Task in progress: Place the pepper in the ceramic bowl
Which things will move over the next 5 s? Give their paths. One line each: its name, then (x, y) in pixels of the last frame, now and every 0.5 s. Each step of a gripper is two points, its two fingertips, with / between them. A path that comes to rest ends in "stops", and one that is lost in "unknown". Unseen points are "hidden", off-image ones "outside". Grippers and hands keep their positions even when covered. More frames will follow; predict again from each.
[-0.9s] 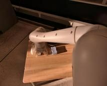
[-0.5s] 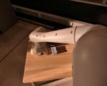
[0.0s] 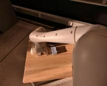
robot's right gripper: (37, 57)/(48, 56) (37, 57)/(48, 56) (37, 57)/(48, 56) (37, 56)/(48, 55) (39, 48)/(49, 47) (39, 48)/(49, 46) (38, 46)/(47, 45) (37, 46)/(46, 46) (39, 47)/(48, 47) (40, 49)/(48, 50) (40, 50)/(48, 49)

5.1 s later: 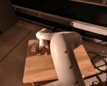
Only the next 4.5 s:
small red pepper: (46, 52) (46, 52) (46, 52) hidden (45, 47) (44, 43) (47, 40) (50, 37) (52, 39) (52, 40)
robot's right gripper: (40, 50)/(48, 49) (42, 50)/(50, 49) (43, 52)/(50, 51) (46, 51)/(48, 51) (45, 46)/(46, 46) (44, 42)/(45, 41) (48, 38)/(49, 38) (51, 35)/(52, 35) (52, 39)/(55, 39) (48, 38)/(57, 39)

